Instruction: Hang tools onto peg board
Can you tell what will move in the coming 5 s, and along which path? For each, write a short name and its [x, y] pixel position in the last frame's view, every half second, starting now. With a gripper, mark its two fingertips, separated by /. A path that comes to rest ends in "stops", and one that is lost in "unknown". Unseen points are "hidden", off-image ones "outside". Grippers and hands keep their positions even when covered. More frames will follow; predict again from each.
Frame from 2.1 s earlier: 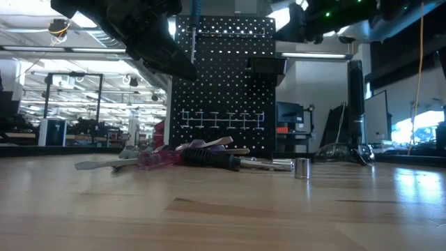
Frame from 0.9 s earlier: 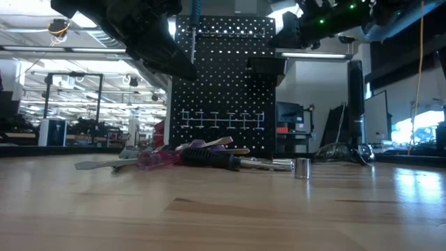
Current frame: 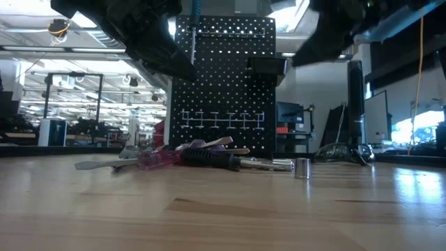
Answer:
small chrome socket: hidden hidden hidden hidden hidden hidden [276, 80] [270, 28] [272, 24] hidden hidden
robot's left gripper: [195, 78]/[195, 73] [195, 78]/[195, 73] [195, 78]/[195, 73] [195, 78]/[195, 74] [195, 79]/[194, 74] [196, 77]/[195, 72] [199, 73]/[199, 68] [201, 62]/[200, 56] stops
robot's right gripper: [293, 60]/[293, 67] [296, 124]/[302, 128] [293, 153]/[302, 155] [294, 164]/[304, 165] [298, 169]/[301, 169] [291, 159]/[294, 160] [278, 82]/[280, 85] [275, 23]/[276, 27] [274, 29]/[276, 32] [267, 48]/[270, 51] [267, 39]/[274, 45]

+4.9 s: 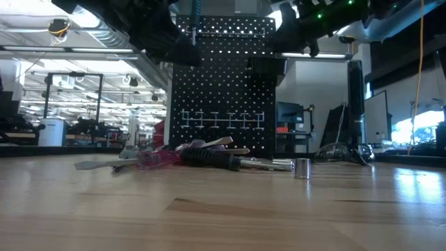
chrome socket: [282, 165] [282, 165] [282, 165] [282, 165] [282, 165] [281, 164] [279, 161] [277, 136] [272, 56] [268, 37] [269, 47]
robot's right gripper: [266, 45]/[272, 51] outside/[270, 12] [286, 63]/[279, 70] [279, 130]/[271, 128] [284, 163]/[275, 157] [284, 167]/[278, 160] [281, 163]/[279, 161] [282, 143]/[280, 141] [274, 59]/[275, 59] [268, 41]/[270, 40] [269, 50]/[272, 50]

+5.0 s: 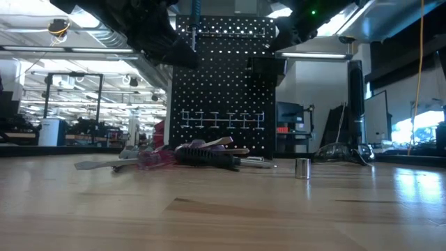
small chrome socket: [255, 160] [255, 160] [255, 160] [255, 160] [255, 160] [255, 160] [254, 160] [251, 158] [244, 137] [247, 82] [260, 37]
robot's right gripper: [269, 50]/[272, 50] [269, 50]/[274, 50] [258, 27]/[262, 31] [257, 84]/[258, 89] [252, 137]/[254, 137] [254, 149]/[257, 149] [255, 164]/[257, 163] [254, 163]/[255, 162] [246, 151]/[247, 150] [245, 79]/[246, 81] [264, 34]/[266, 35]

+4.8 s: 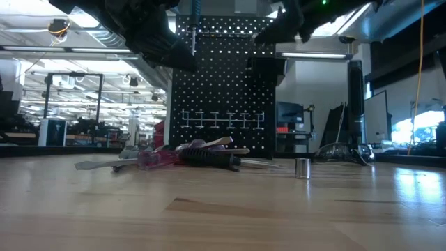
small chrome socket: [255, 38] [267, 37] hidden hidden hidden hidden hidden hidden hidden hidden hidden
long chrome socket: [254, 163] [254, 163] [254, 163] [254, 163] [254, 163] [254, 163] [254, 163] [253, 163] [256, 153] [253, 87] [252, 41]
robot's right gripper: [256, 42]/[258, 43] [268, 40]/[270, 41] [270, 45]/[275, 46] [261, 25]/[264, 31] [261, 71]/[259, 77] [252, 137]/[249, 138] [255, 162]/[252, 162] [255, 166]/[254, 165] [261, 163]/[260, 162] [262, 91]/[262, 91] [256, 36]/[257, 36]

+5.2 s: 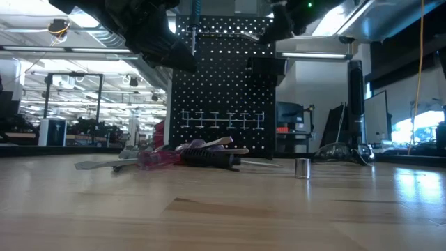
wide chrome socket: [302, 168] [302, 168] [302, 168] [302, 168] [302, 168] [302, 168] [303, 168] [302, 163] [294, 140] [284, 101] [274, 58]
robot's right gripper: [260, 43]/[261, 43] [269, 60]/[271, 60] [269, 60]/[273, 60] [269, 23]/[270, 26] [293, 28]/[279, 37] [322, 106]/[296, 110] [321, 164]/[291, 159] [311, 177]/[294, 173] [298, 159]/[288, 156] [274, 54]/[269, 52] [266, 27]/[266, 26]

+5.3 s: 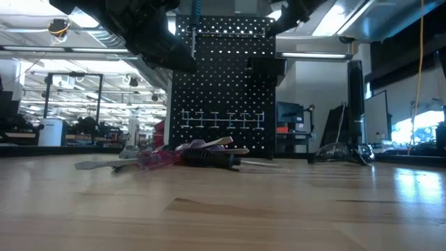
gray-handled screwdriver: [130, 156] [130, 156] [130, 156] [130, 156] [130, 156] [128, 156] [117, 157] [108, 157] [102, 155] [117, 132] [143, 102]
robot's left gripper: [195, 71]/[194, 66] [195, 71]/[194, 66] [170, 83]/[169, 78] [134, 105]/[137, 101] [122, 123]/[136, 118] [118, 149]/[131, 149] [126, 151]/[138, 151] [122, 153]/[130, 153] [118, 164]/[124, 165] [132, 137]/[136, 137] [178, 70]/[181, 68]
robot's right gripper: [267, 36]/[268, 36] [267, 45]/[270, 46] [276, 22]/[278, 26] [300, 50]/[298, 56] [303, 84]/[304, 86] [301, 84]/[302, 86] stops

